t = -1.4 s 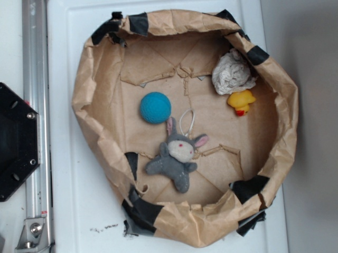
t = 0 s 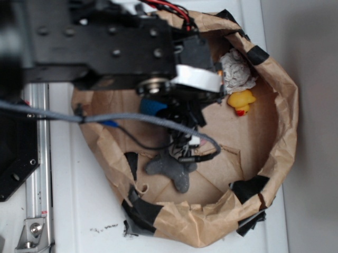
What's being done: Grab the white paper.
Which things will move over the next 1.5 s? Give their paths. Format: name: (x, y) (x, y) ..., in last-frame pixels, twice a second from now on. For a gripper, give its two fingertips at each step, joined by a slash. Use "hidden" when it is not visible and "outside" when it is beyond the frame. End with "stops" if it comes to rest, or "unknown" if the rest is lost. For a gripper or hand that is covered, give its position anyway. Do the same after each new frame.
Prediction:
yellow rubber duck: (241, 102) (241, 102) (241, 102) (252, 100)
robot's right gripper: (186, 69)/(191, 124) (201, 56)/(205, 105) (219, 46)/(219, 96) (241, 43)/(238, 89)

